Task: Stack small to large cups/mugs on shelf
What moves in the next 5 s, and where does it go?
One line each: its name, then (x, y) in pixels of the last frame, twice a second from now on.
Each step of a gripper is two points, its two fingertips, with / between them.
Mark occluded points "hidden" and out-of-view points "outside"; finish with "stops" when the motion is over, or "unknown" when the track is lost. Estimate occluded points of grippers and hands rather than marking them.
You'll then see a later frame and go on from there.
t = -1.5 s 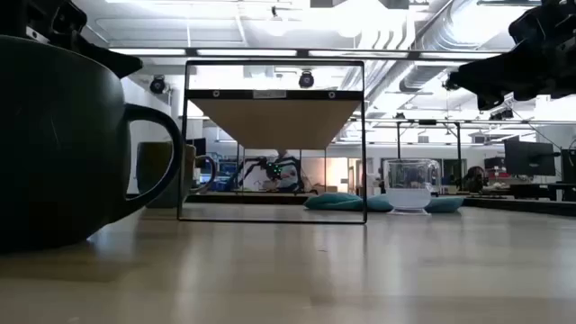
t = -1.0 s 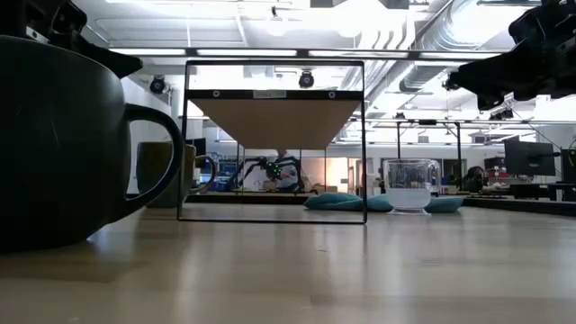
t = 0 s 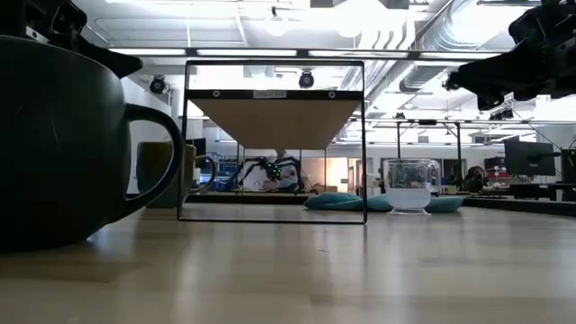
robot's left gripper: (141, 64)/(141, 64) (141, 64)/(141, 64) (141, 64)/(141, 64) (141, 65)/(141, 64) (141, 65)/(141, 64) (141, 64)/(141, 64) (139, 61)/(139, 61) (135, 39)/(135, 39) (139, 37)/(139, 37) (140, 63)/(140, 63) (141, 64)/(141, 64)
robot's right gripper: (458, 72)/(450, 78) (458, 72)/(450, 78) (458, 72)/(450, 78) (457, 72)/(450, 78) (458, 72)/(450, 78) (456, 67)/(451, 82) (457, 47)/(450, 62) (457, 43)/(451, 58) (457, 52)/(450, 67) (456, 57)/(450, 71) (456, 67)/(451, 81)

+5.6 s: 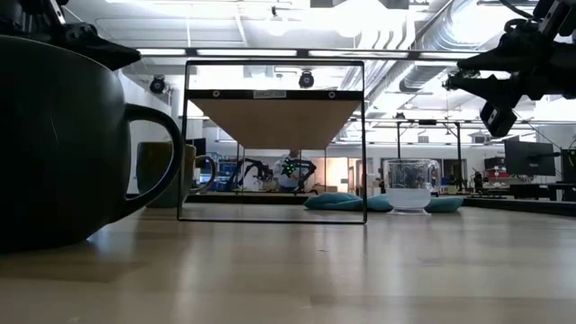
robot's left gripper: (140, 57)/(140, 57) outside (128, 27)/(128, 27) (152, 83)/(152, 83) (151, 82)/(151, 82) (155, 76)/(155, 76) (148, 104)/(148, 104) (147, 107)/(154, 105) (148, 118)/(159, 115) (151, 138)/(162, 136) (149, 143)/(160, 142)

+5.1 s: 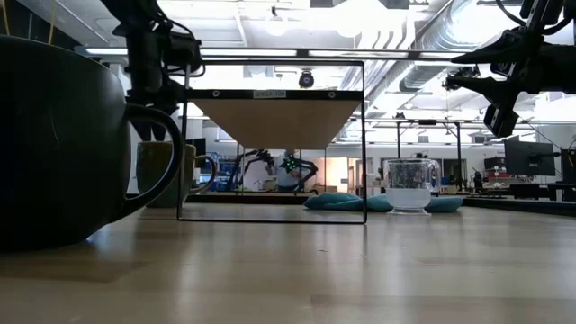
robot's left gripper: (149, 145)/(159, 145) (145, 148)/(155, 147) (146, 148)/(156, 147) (146, 152)/(156, 152) (150, 153)/(155, 153) (151, 153)/(155, 153) (150, 157)/(155, 157) (156, 158)/(157, 158) (150, 157)/(151, 157) (148, 154)/(148, 154) (159, 155)/(160, 155)

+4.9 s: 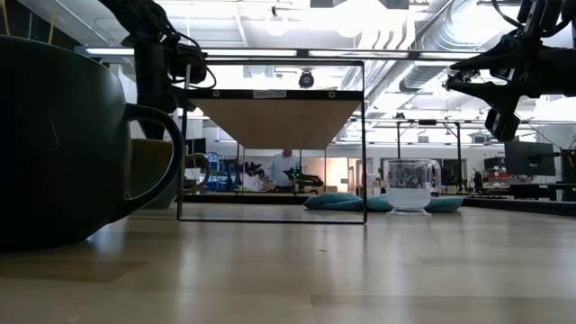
green and tan ceramic mug: (158, 174) (158, 174) (158, 174) (161, 174) (168, 174) (175, 175) (171, 175) stops
robot's left gripper: (158, 154)/(158, 154) (159, 160)/(160, 160) (149, 159)/(152, 160) (170, 158)/(171, 159) (164, 159)/(165, 159) (164, 159)/(166, 159) (162, 157)/(160, 160) (165, 157)/(165, 158) (159, 157)/(161, 160) (142, 158)/(152, 160) (138, 158)/(148, 160)

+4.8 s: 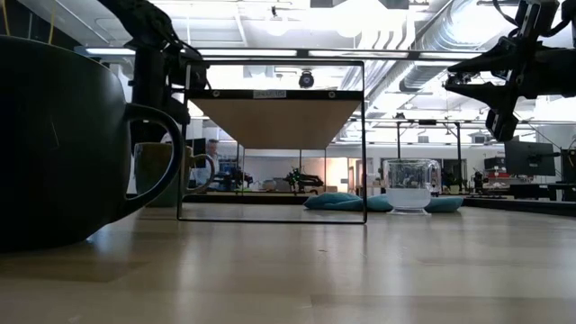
green and tan ceramic mug: (167, 175) (168, 175) (171, 175) (170, 173) (163, 167) (166, 147) (175, 112) (192, 84) (218, 76) (240, 82) (255, 88)
robot's left gripper: (138, 158)/(148, 160) (140, 158)/(147, 159) (151, 158)/(153, 159) (152, 157)/(154, 157) (142, 146)/(143, 147) (145, 134)/(146, 134) (153, 105)/(154, 104) (173, 72)/(174, 72) (206, 65)/(207, 64) (220, 80)/(221, 79) (238, 86)/(239, 85)

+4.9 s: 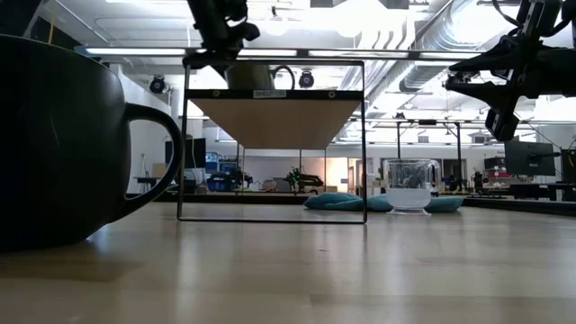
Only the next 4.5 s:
green and tan ceramic mug: (252, 88) (268, 86) (284, 83) (276, 98) stops
robot's left gripper: (234, 84)/(235, 84) (248, 85)/(249, 85) (262, 81)/(263, 81) (256, 93)/(257, 93) (255, 94)/(256, 93) (255, 93)/(256, 93) (255, 93)/(256, 93) (254, 98)/(255, 98) (257, 99)/(258, 99) (257, 99)/(260, 98)
robot's right gripper: (448, 71)/(446, 86) (448, 71)/(446, 86) (448, 72)/(445, 87) (446, 81)/(444, 96) (445, 87)/(444, 102) stops

